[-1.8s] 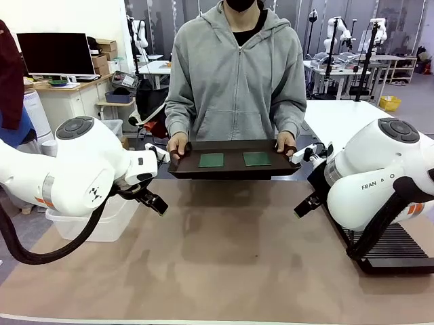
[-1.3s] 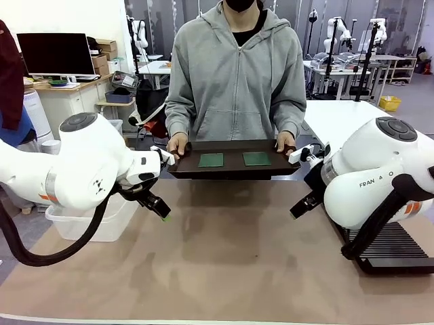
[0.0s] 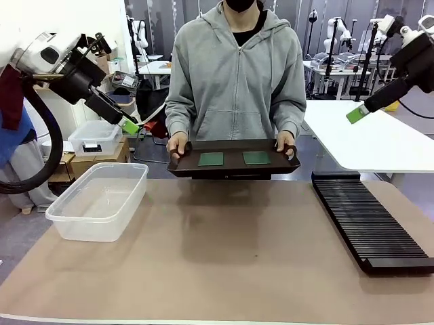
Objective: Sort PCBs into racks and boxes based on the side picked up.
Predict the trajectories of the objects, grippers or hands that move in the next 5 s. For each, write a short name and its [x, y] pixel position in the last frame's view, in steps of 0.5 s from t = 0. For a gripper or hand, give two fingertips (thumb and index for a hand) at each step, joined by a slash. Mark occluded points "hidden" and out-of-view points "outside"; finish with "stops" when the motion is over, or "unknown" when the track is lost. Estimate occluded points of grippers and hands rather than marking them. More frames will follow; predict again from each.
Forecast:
green circuit board: [211, 159] [211, 158] [211, 159] [211, 159] [211, 159] [211, 160] [210, 159] [209, 159] [206, 160] [208, 159] [196, 127]
hand on the left: [181, 153]/[177, 158] [181, 152]/[177, 157] [181, 153]/[177, 158] [181, 153]/[177, 158] [181, 153]/[177, 158] [181, 153]/[177, 158] [180, 153]/[176, 158] [208, 145]/[184, 153] [211, 152]/[189, 159] [213, 154]/[190, 161] [203, 124]/[189, 128]
robot's left gripper: [135, 133]/[133, 124] [140, 137]/[138, 127] [130, 126]/[128, 115] [113, 102]/[108, 89] [95, 106]/[91, 93] stops
robot's right gripper: [357, 117]/[348, 121] [357, 120]/[347, 124] [366, 94]/[357, 101] [397, 69]/[392, 77] [414, 68]/[412, 79] [417, 67]/[414, 78] stops

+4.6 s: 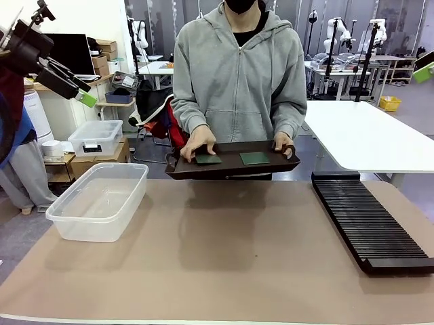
green circuit board: [208, 158] [193, 119] [173, 113] [162, 111] [162, 117] [163, 121] [163, 123] stops
green circuit board: [254, 158] [256, 155] [253, 149] [251, 147] [251, 150] [252, 152] stops
dark brown tray: [232, 160] [232, 156] [229, 149] [226, 146] [226, 150] [228, 153] stops
hand on the left: [213, 154]/[190, 161] [200, 117]/[189, 119] [180, 110]/[165, 112] [168, 106]/[149, 110] [166, 110]/[148, 114] [166, 113]/[149, 116] stops
hand on the right: [277, 150]/[285, 154] [280, 147]/[288, 150] [277, 141]/[285, 145] [275, 139]/[283, 143] [275, 141]/[283, 145] [276, 142]/[284, 147] [277, 143]/[285, 147] stops
robot's left gripper: [93, 104]/[89, 91] [93, 104]/[89, 91] [93, 104]/[89, 91] [93, 104]/[89, 91] [93, 104]/[89, 91] [97, 111]/[92, 108] [112, 105]/[106, 120] [120, 104]/[115, 123] [131, 104]/[126, 128] [143, 107]/[138, 133] [153, 101]/[149, 129]

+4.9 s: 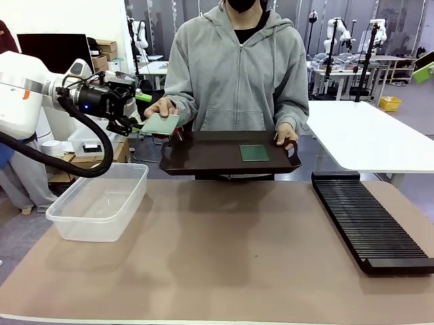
dark brown tray: [230, 153] [230, 153] [229, 153] [229, 152] [230, 152] [230, 151] [229, 150] [229, 149] [229, 147] [233, 149] [239, 150]
hand on the left: [165, 116]/[149, 118] [164, 115]/[147, 116] [163, 112]/[146, 112] [162, 110]/[146, 108] [162, 108]/[145, 106] [161, 107]/[144, 105] [161, 106]/[144, 105] [164, 115]/[150, 117] [170, 142]/[165, 148] [178, 143]/[172, 148] [184, 143]/[178, 148]
hand on the right: [279, 144]/[288, 148] [279, 144]/[288, 149] [279, 143]/[288, 148] [280, 143]/[288, 147] [280, 142]/[288, 147] [280, 142]/[288, 147] [279, 142]/[288, 146] [278, 140]/[286, 144] [275, 137]/[283, 140] [280, 140]/[289, 144] [286, 144]/[295, 147]
robot's left gripper: [151, 101]/[148, 129] [158, 107]/[156, 124] [160, 116]/[160, 120] [160, 118]/[160, 119] [159, 118]/[159, 119] [159, 118]/[159, 119] [159, 118]/[159, 119] [159, 118]/[159, 119] [159, 118]/[159, 119] [159, 118]/[159, 119] [155, 121]/[155, 121]

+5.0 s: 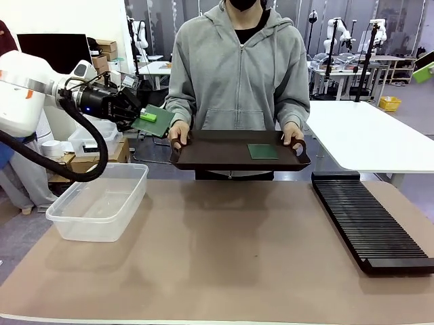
green circuit board: [153, 121] [129, 133] [112, 152] [111, 168] [114, 180] [117, 193] [118, 196] [118, 201] [116, 208] stops
robot's left gripper: [155, 121]/[155, 121] [129, 134]/[129, 135] [111, 153]/[110, 153] [113, 169]/[112, 169] [114, 183]/[114, 183] [118, 195]/[117, 195] [122, 199]/[119, 200] [124, 198]/[111, 201] [121, 189]/[100, 192] [114, 172]/[92, 173] [115, 169]/[92, 170]

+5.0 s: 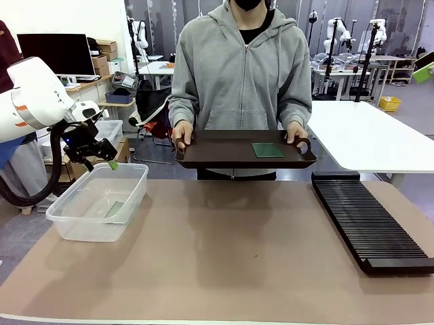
green circuit board: [268, 150] [267, 150] [267, 150] [267, 150] [266, 150] [264, 151] [262, 151] [259, 150] [252, 148] [243, 141] [222, 128]
dark brown tray: [244, 149] [243, 149] [243, 149] [243, 149] [243, 150] [241, 150] [239, 151] [237, 152] [233, 149] stops
hand on the left: [188, 144]/[182, 148] [187, 144]/[182, 148] [187, 143]/[182, 148] [187, 143]/[182, 148] [186, 143]/[181, 148] [185, 143]/[179, 148] [190, 137]/[179, 143] [208, 125]/[186, 136] [242, 129]/[217, 143] [242, 129]/[226, 139] [216, 121]/[210, 127]
hand on the right: [290, 142]/[298, 146] [290, 142]/[298, 146] [289, 142]/[298, 146] [289, 142]/[298, 146] [289, 142]/[297, 147] [287, 143]/[296, 147] [283, 142]/[293, 146] [280, 141]/[290, 144] [276, 136]/[286, 140] stops
robot's left gripper: [115, 169]/[92, 170] [115, 170]/[93, 171] [115, 170]/[93, 171] [101, 158]/[82, 156] [64, 116]/[59, 114] [45, 91]/[48, 87] [51, 88]/[57, 83] [51, 85]/[57, 79] stops

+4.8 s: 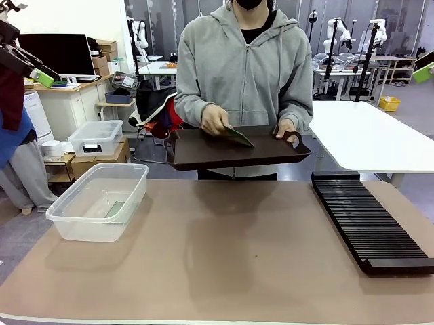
green circuit board: [237, 135] [200, 117] [163, 99] [151, 95] [158, 100] [160, 105] stops
dark brown tray: [237, 148] [232, 145] [228, 143] [228, 144] [233, 147] [237, 148] [237, 146] [236, 146] [238, 147] stops
hand on the left: [230, 127]/[224, 133] [195, 112]/[190, 118] [160, 96]/[157, 103] [152, 92]/[145, 98] [160, 95]/[149, 99] [163, 99]/[150, 102] stops
robot's left gripper: [51, 85]/[58, 79] [51, 85]/[58, 79] [51, 85]/[58, 79] [51, 85]/[58, 79] [51, 85]/[58, 79] [52, 85]/[58, 80] [68, 92]/[63, 105] [86, 80]/[80, 108] [86, 77]/[80, 106] [99, 76]/[95, 108] [123, 78]/[122, 111]

